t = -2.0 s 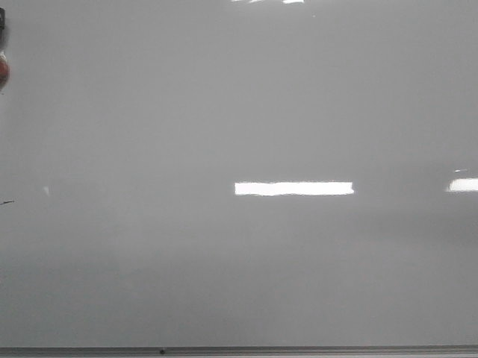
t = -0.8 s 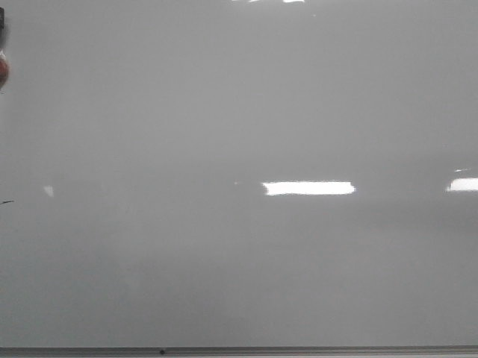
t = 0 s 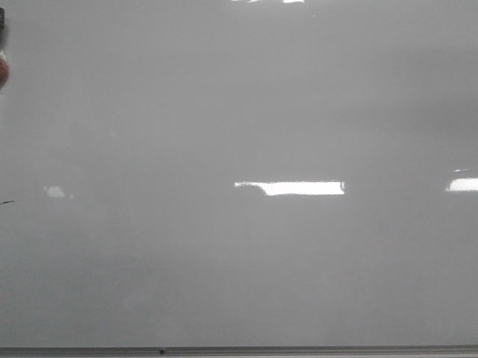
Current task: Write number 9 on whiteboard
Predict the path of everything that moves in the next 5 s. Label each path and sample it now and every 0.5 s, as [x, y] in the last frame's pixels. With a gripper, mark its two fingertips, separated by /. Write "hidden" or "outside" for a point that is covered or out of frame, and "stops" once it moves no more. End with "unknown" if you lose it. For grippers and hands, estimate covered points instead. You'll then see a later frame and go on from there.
whiteboard marker with red magnet: [1, 60] [1, 60] [1, 60] [1, 60] [1, 60] [1, 60] hidden hidden [125, 68] [238, 132] [246, 145]
left gripper: outside outside outside outside outside [17, 68]/[7, 97] [7, 66]/[1, 79] outside [100, 131]/[116, 113] [180, 216]/[201, 196] [189, 230]/[212, 210]

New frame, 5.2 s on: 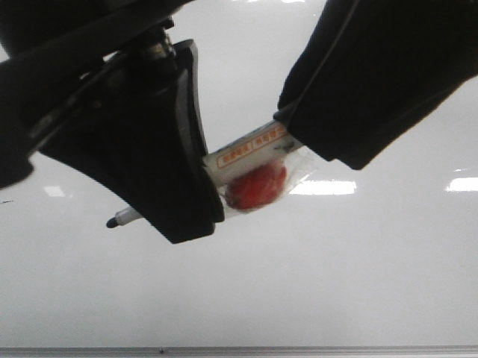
whiteboard marker with red magnet: [250, 151] [269, 164] [354, 101] [440, 37] [408, 22] [359, 38] [330, 61] [341, 97] [344, 72] [400, 42] [417, 41]
left gripper: [193, 236]/[217, 216] [197, 244]/[222, 222] outside outside outside outside outside outside outside [223, 39]/[196, 27] [305, 64]/[273, 53]
right gripper: [323, 151]/[293, 116] [341, 164]/[308, 130] outside outside [411, 26]/[400, 10] [380, 49]/[381, 38] [345, 78]/[360, 74] [356, 118]/[373, 116] [382, 101]/[393, 90] outside outside

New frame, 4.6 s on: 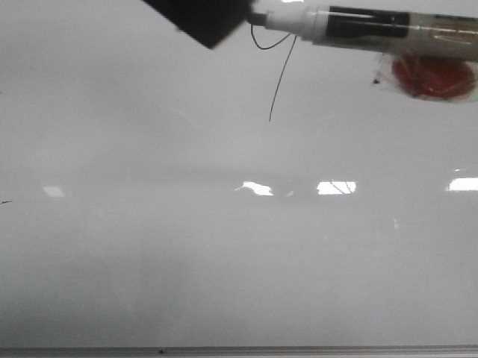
whiteboard marker with red magnet: [411, 39] [419, 42] [365, 57] [222, 43] hidden [1, 30] hidden hidden [0, 75] stops
left gripper: [223, 39]/[196, 27] [322, 70]/[289, 59] [313, 85]/[281, 76] [184, 53]/[156, 46] outside outside [14, 89]/[11, 113] outside outside outside outside

